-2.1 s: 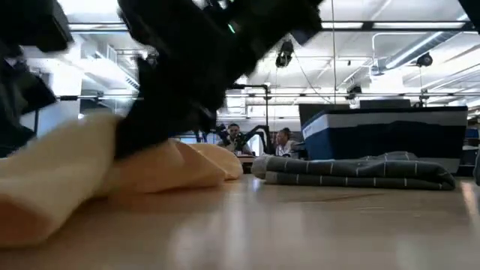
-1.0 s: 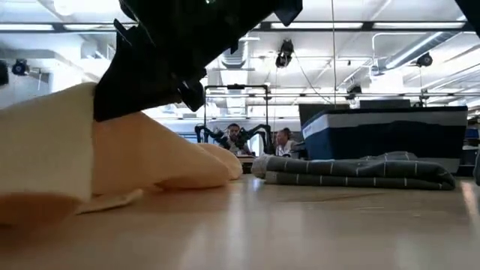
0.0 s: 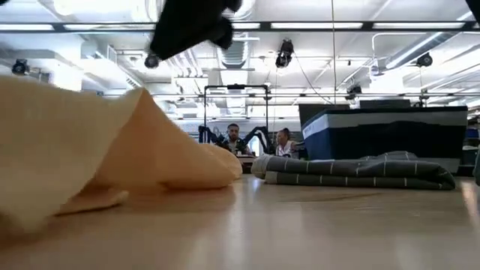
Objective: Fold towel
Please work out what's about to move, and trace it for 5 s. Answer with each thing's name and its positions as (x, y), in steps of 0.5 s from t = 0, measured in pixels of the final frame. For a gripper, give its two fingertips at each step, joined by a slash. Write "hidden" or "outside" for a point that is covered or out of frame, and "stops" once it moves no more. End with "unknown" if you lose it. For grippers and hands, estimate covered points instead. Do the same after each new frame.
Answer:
yellow waffle-weave towel: (96, 151) (96, 153) (94, 152) (160, 150) (189, 183) (205, 205) (210, 208) (211, 209) (217, 211) stops
left gripper: outside outside outside outside outside outside (103, 110)/(108, 105) (126, 168)/(132, 165) (134, 174)/(139, 171) (130, 171)/(135, 168) (131, 161)/(136, 158)
right gripper: (160, 60)/(151, 49) (101, 135)/(91, 125) (101, 194)/(89, 187) (350, 203)/(340, 196) outside (240, 59)/(230, 54) (197, 147)/(188, 142) (216, 165)/(204, 162) (227, 172)/(215, 170) (225, 168)/(215, 166) (222, 164)/(214, 162)

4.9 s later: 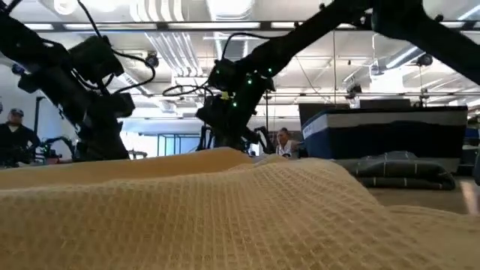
left gripper: (126, 170)/(131, 167) (148, 147)/(152, 143) (172, 127)/(176, 123) (197, 164)/(203, 161) (219, 170)/(227, 168) (214, 169)/(221, 167) (210, 168)/(215, 166) (205, 167)/(209, 165) outside outside outside
right gripper: (224, 165)/(215, 164) (205, 149)/(200, 146) (223, 128)/(217, 127) (240, 56)/(235, 52) (257, 34)/(252, 31) (258, 35)/(253, 33) (258, 37)/(254, 35) (259, 39)/(256, 37) (259, 32)/(254, 29) (259, 26)/(251, 21) (330, 24)/(321, 19)

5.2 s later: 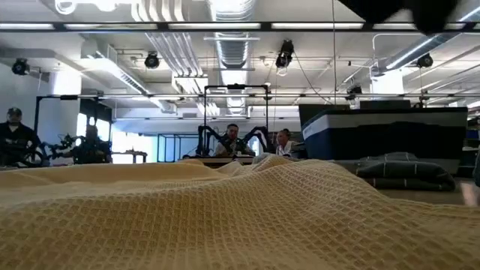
yellow waffle-weave towel: (227, 214) (227, 214) (227, 214) (227, 214) (227, 214) (227, 193) (223, 105) (212, 95) (224, 102) (230, 112) (231, 132)
right gripper: (377, 24)/(367, 20) (478, 225)/(478, 210) outside outside outside (476, 254)/(457, 240) outside outside outside outside outside

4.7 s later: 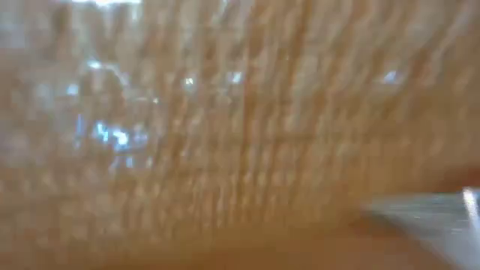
yellow waffle-weave towel: (233, 116) (219, 134) (191, 139) (169, 148) (156, 159) (154, 163) (154, 164) (153, 165) (156, 173) (157, 178) (157, 178)
left gripper: outside outside outside (17, 63)/(23, 59) (36, 89)/(42, 86) (51, 97)/(56, 94) (63, 100)/(67, 97) (68, 103)/(72, 100) (67, 101)/(75, 99) (49, 110)/(57, 108) (12, 140)/(18, 136)
right gripper: outside outside (245, 34)/(238, 32) (240, 74)/(235, 72) (236, 115)/(232, 112) (234, 133)/(230, 131) (232, 146)/(229, 144) (232, 151)/(228, 149) (233, 149)/(228, 145) (242, 137)/(237, 133) (255, 131)/(250, 128)

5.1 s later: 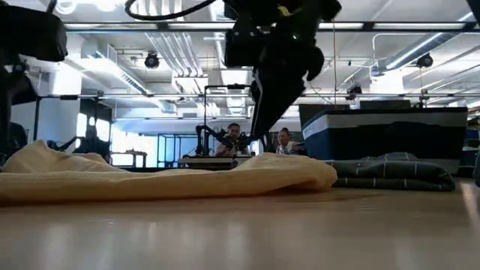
yellow waffle-weave towel: (157, 178) (165, 183) (169, 204) (170, 205) (170, 205) (168, 203) (166, 200) (178, 199) (209, 200) (240, 201) (240, 201)
gray checked towel: (353, 172) (371, 172) (376, 173) (390, 172) (402, 172) (408, 171) (414, 171) stops
right gripper: (256, 140)/(251, 136) (313, 187)/(297, 185) (381, 160)/(363, 155) (387, 165)/(371, 161) (381, 167)/(367, 164) (330, 162)/(319, 158) (278, 157)/(270, 152) (262, 156)/(254, 151) (298, 161)/(287, 156) (335, 166)/(319, 162) (357, 181)/(341, 176)

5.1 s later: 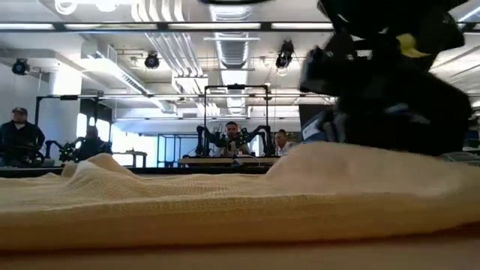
yellow waffle-weave towel: (240, 201) (240, 202) (240, 206) (239, 209) (237, 211) (235, 212) (233, 210) stops
left gripper: outside outside outside outside outside outside outside (56, 136)/(65, 133) (45, 163)/(54, 161) (37, 181)/(46, 179) (28, 173)/(39, 171)
right gripper: (361, 184)/(345, 178) (353, 111)/(325, 103) (388, 158)/(369, 151) (427, 188)/(407, 184) (284, 138)/(275, 133) (249, 168)/(243, 165) (291, 175)/(286, 173) (285, 177)/(279, 174) (285, 178)/(280, 175) (281, 171)/(276, 168) (282, 174)/(276, 171)

